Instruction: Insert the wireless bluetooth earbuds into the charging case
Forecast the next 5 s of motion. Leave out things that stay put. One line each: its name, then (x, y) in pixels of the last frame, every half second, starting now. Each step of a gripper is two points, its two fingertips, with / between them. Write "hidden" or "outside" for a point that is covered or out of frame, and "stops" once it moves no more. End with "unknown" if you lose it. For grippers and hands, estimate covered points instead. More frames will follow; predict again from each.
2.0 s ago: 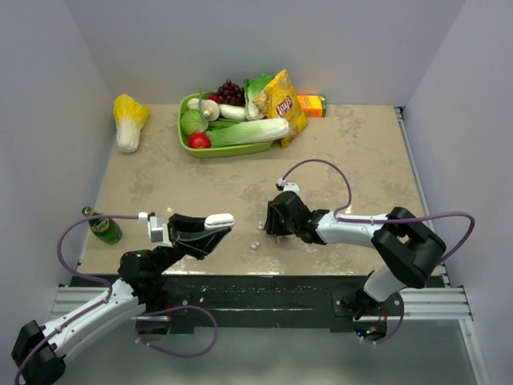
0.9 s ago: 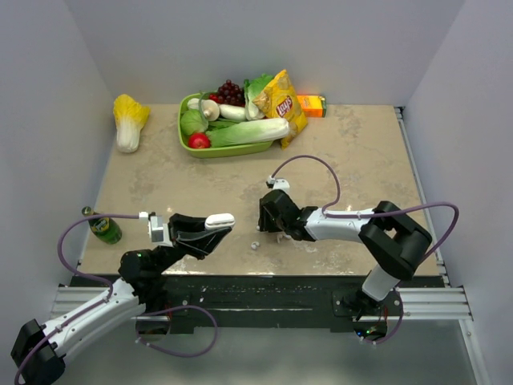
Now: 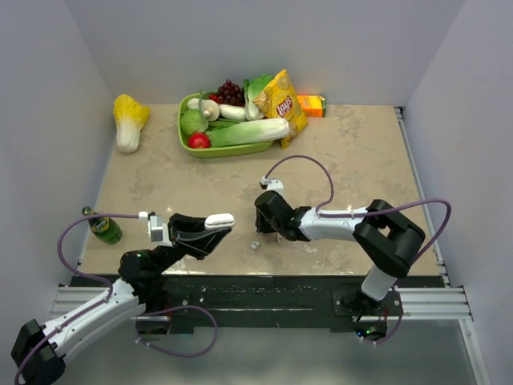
white charging case: (220, 221) (223, 220) (232, 221) (246, 234) (251, 244) (252, 245) (255, 248) (261, 256) (266, 257) stops
first white earbud: hidden hidden hidden (260, 243) (254, 252) (254, 252) (257, 245) (259, 243) (262, 246) stops
robot's left gripper: (228, 218)/(230, 226) (228, 218)/(230, 226) (240, 218)/(243, 225) (254, 237)/(255, 244) (259, 245)/(260, 253) (260, 245)/(261, 253) (261, 247)/(261, 255) (267, 262)/(266, 269) (273, 260)/(271, 267) stops
robot's right gripper: (257, 224)/(262, 223) (266, 225)/(266, 225) (274, 218)/(274, 218) (260, 244)/(260, 244) (254, 250)/(254, 250) (253, 249)/(253, 248) (258, 241)/(258, 241) (260, 241)/(260, 241) stops

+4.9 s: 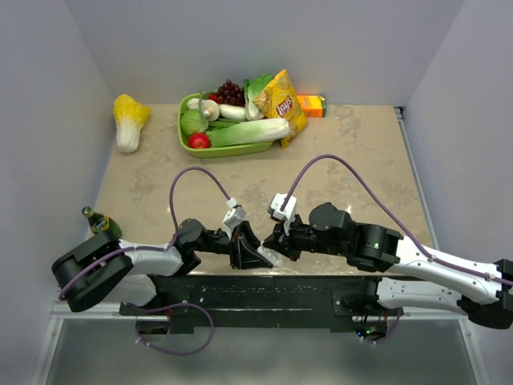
white charging case: (269, 256) (268, 255) (267, 254) (267, 252) (267, 250) (268, 248) (267, 245) (239, 233) (224, 228) stops
first white earbud: (262, 246) (261, 247) (261, 248) (261, 247) (261, 245) (262, 244) (261, 243) (233, 235) (218, 231) stops
robot's left gripper: (274, 258)/(273, 264) (274, 257)/(272, 264) (273, 255)/(271, 262) (273, 254)/(271, 260) (273, 253)/(272, 259) (274, 252)/(272, 258) (273, 248)/(272, 254) (247, 230)/(247, 239) (232, 225)/(234, 234) stops
robot's right gripper: (264, 242)/(264, 242) (263, 242)/(263, 242) (263, 242)/(263, 242) (263, 243)/(263, 243) (263, 244)/(263, 243) (261, 246)/(264, 239) (284, 226)/(294, 216) (277, 231)/(290, 225) (258, 250)/(263, 246) (256, 251)/(259, 249) (255, 249)/(257, 248)

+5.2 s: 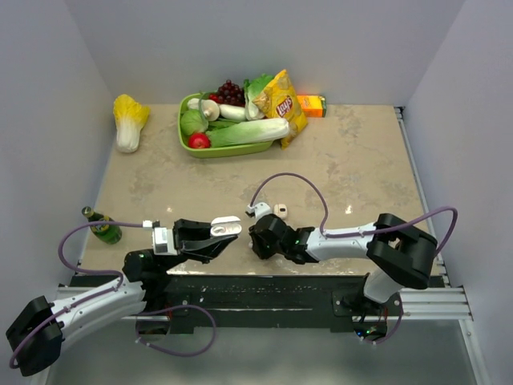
robot's right gripper: (253, 249)/(255, 247) (246, 245)/(250, 243) (247, 231)/(255, 226) (260, 236)/(264, 233) (266, 252)/(266, 252) (256, 255)/(256, 255) (248, 251)/(251, 249) (250, 254)/(255, 249) (250, 251)/(255, 246) (250, 248)/(256, 243) (249, 245)/(257, 238)

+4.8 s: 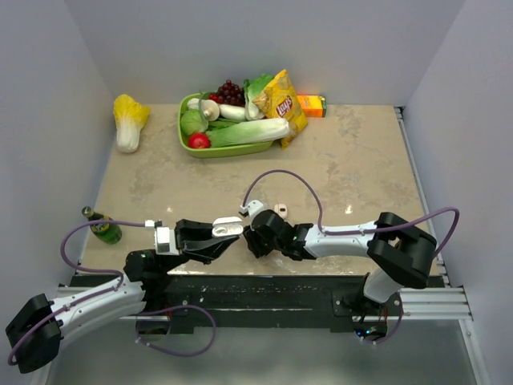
robot's right gripper: (249, 247)/(257, 241) (251, 241)/(258, 236) (255, 237)/(258, 235) (251, 236)/(257, 231) (250, 235)/(257, 230) (247, 225)/(254, 220) (247, 228)/(254, 223) (246, 229)/(253, 224) (245, 230)/(251, 225) (248, 232)/(257, 227) (255, 235)/(262, 231)

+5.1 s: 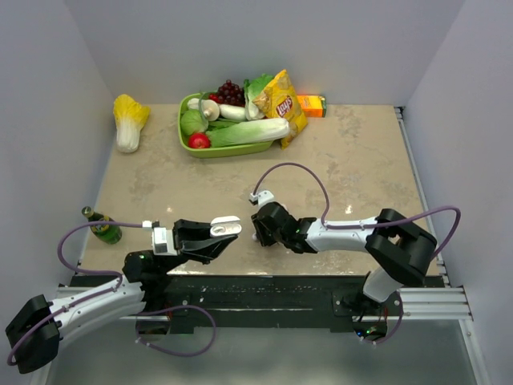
robot's right gripper: (257, 235)/(261, 233) (256, 234)/(261, 231) (263, 238)/(263, 238) (255, 240)/(255, 240) (247, 236)/(248, 235) (250, 226)/(257, 222) (257, 230)/(263, 226) (256, 228)/(262, 224) (254, 230)/(260, 226) (251, 232)/(258, 228) (250, 236)/(252, 234)

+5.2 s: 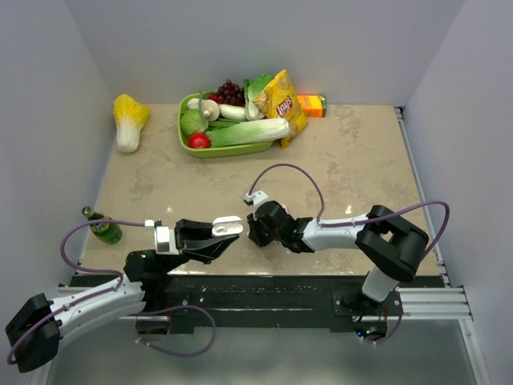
white charging case: (228, 227) (231, 228) (244, 235) (253, 241) (254, 242) (254, 242) (254, 240) (253, 240) (252, 234) (251, 216) (252, 192)
first white earbud: (221, 230) (224, 231) (237, 238) (247, 243) (248, 243) (248, 243) (248, 242) (247, 241) (246, 239) hidden hidden
second white earbud: hidden (267, 221) (272, 232) (266, 246) (262, 245) (260, 246) (260, 245) (259, 244) (259, 241) hidden hidden
robot's left gripper: (236, 224)/(238, 233) (237, 223)/(239, 232) (254, 236)/(255, 245) (261, 243)/(261, 252) (262, 243)/(261, 252) (262, 244)/(261, 253) (261, 240)/(261, 249) (260, 240)/(260, 249) (259, 237)/(259, 246) (255, 211)/(259, 215) (254, 191)/(259, 191)
robot's right gripper: (251, 235)/(252, 234) (277, 210)/(279, 209) (271, 247)/(271, 245) (268, 246)/(268, 244) (263, 245)/(264, 242) (261, 247)/(263, 241) (266, 244)/(269, 235) (265, 214)/(267, 212) (256, 227)/(258, 225) (281, 215)/(290, 212) (281, 224)/(289, 221)

